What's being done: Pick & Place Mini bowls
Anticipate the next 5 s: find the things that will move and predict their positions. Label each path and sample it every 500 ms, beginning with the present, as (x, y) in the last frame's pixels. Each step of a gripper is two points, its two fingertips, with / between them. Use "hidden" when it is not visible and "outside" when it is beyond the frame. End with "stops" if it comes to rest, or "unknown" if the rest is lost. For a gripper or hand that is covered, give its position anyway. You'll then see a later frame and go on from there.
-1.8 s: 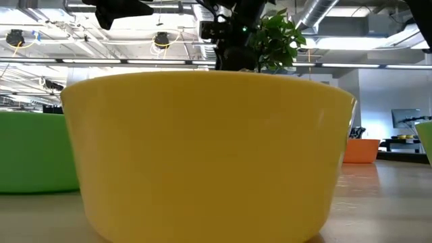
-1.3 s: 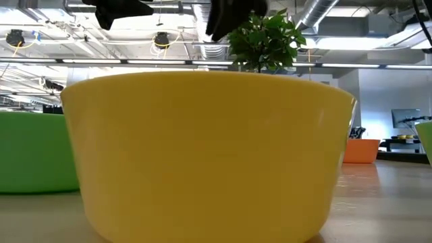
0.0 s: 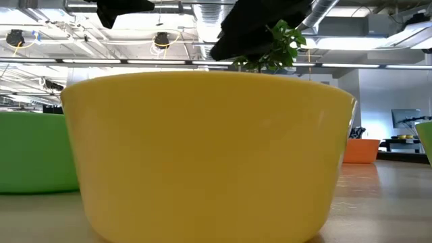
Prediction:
green mini bowl: (427, 143) (427, 143) (427, 143) (428, 143) (428, 145) (384, 123) (308, 64) (225, 55) (228, 71) (223, 70) (222, 73)
yellow mini bowl: (208, 159) (208, 159) (208, 159) (208, 159) (208, 159) (204, 159) (199, 159) stops
robot's left gripper: (154, 6)/outside (154, 6)/outside (154, 6)/outside (155, 1)/outside outside outside outside outside outside (162, 4)/outside (162, 5)/outside
robot's right gripper: (228, 28)/(216, 53) outside outside outside outside outside (291, 44)/(290, 44) (229, 58)/(229, 58) (228, 73)/(228, 73) (223, 72)/(223, 72) (223, 72)/(222, 72)

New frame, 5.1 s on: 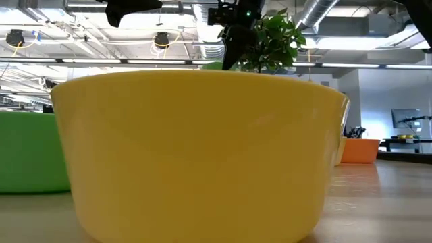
yellow mini bowl: (199, 159) (199, 159) (199, 159) (199, 159) (199, 159) (199, 159) (199, 159) (199, 159) (198, 155) (194, 126) (207, 85)
robot's left gripper: (162, 5)/outside (162, 5)/outside (162, 4)/outside (162, 5)/outside outside (186, 7)/outside (213, 45)/(211, 22) (185, 103)/(175, 77) (193, 138)/(185, 116) (203, 135)/(202, 132) (218, 101)/(218, 101)
robot's right gripper: (223, 72)/(222, 71) (223, 72)/(222, 71) (222, 72)/(221, 71) (213, 44)/(213, 44) (253, 31)/(250, 35) (293, 51)/(289, 57) (302, 68)/(298, 74) (305, 63)/(301, 69) stops

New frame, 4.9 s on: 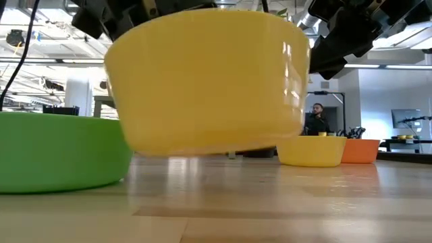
yellow mini bowl: (208, 82) (200, 85) (178, 34) (145, 54) (136, 69) (132, 78) (132, 81) stops
robot's left gripper: (218, 104)/(218, 104) (214, 82)/(214, 82) (169, 30)/(169, 30) (126, 50)/(126, 50) (118, 70)/(118, 70) (116, 77)/(116, 77) (119, 75)/(123, 73) (148, 25)/(149, 19) (135, 12)/(129, 1) (141, 28)/(137, 20) (120, 88)/(111, 76)
robot's right gripper: (305, 64)/(301, 70) (305, 64)/(301, 70) (305, 64)/(301, 70) (306, 64)/(301, 70) (306, 64)/(301, 70) (306, 64)/(301, 70) (302, 66)/(298, 72) (301, 63)/(297, 69) (276, 46)/(273, 53) (220, 10)/(215, 18) (204, 9)/(199, 17)

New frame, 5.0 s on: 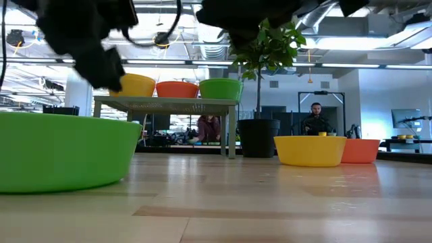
green mini bowl: (54, 153) (54, 153) (57, 142) (93, 127) (129, 112) (159, 110) (185, 117) (215, 58) (224, 63) (222, 75) (221, 84)
robot's left gripper: (120, 88)/(111, 76) (103, 132)/(95, 124) (96, 140)/(88, 136) (123, 125)/(123, 125) (139, 119)/(140, 119) (149, 117)/(149, 114) (167, 56)/(167, 48) (160, 14)/(160, 5) (162, 20)/(162, 12) stops
robot's right gripper: (204, 9)/(199, 17) (215, 10)/(201, 28) (195, 25)/(182, 42) (138, 55)/(132, 61) (154, 85)/(148, 85) (155, 95)/(155, 95) (167, 107)/(167, 107) (209, 35)/(209, 35) (214, 62)/(214, 62) (214, 72)/(214, 72) (212, 70)/(213, 70)

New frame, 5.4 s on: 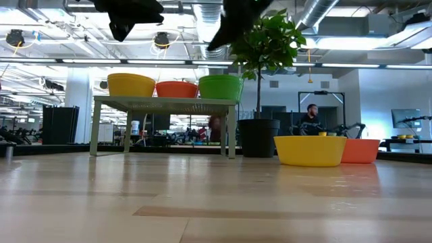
yellow mini bowl: (311, 151) (311, 151) (311, 151) (311, 151) (318, 148) (281, 141) (245, 134) (234, 131) (219, 128) (182, 80) (151, 43)
robot's left gripper: (163, 20)/(162, 12) (163, 18)/(162, 10) (189, 7)/outside (228, 35)/(226, 27) (233, 33)/(232, 25) (229, 30)/(226, 22) (229, 52)/(222, 43) (215, 117)/(208, 114) (208, 114)/(208, 114) (164, 132)/(163, 132) (149, 11)/(149, 11)
robot's right gripper: (206, 49)/(207, 50) (257, 20)/(254, 22) (310, 96)/(308, 98) (319, 109)/(317, 112) (331, 155)/(328, 155) (301, 129)/(301, 129) (248, 121)/(248, 121) (236, 115)/(236, 115) (226, 107)/(225, 109) (244, 89)/(240, 93) (253, 96)/(248, 100)

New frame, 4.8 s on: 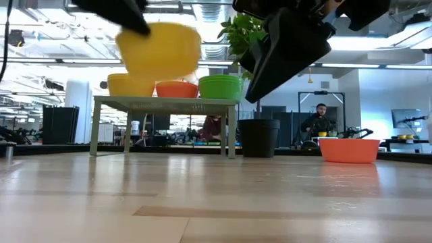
yellow mini bowl: (159, 51) (138, 30) (129, 64) (132, 74) (132, 76) (132, 78) stops
robot's left gripper: (150, 39)/(150, 39) (144, 20)/(144, 20) (136, 64)/(136, 64) (141, 71)/(141, 71) (146, 65)/(147, 66) (168, 33)/(167, 30) (165, 46)/(162, 42) (172, 34)/(169, 29) stops
robot's right gripper: (256, 94)/(250, 98) (254, 100)/(250, 104) (256, 102)/(252, 105) (256, 102)/(251, 105) (256, 102)/(251, 105) (266, 110)/(262, 113) (339, 74)/(333, 80) (360, 98)/(360, 99) (341, 121)/(342, 121) (339, 140)/(341, 140) (338, 139)/(340, 139)

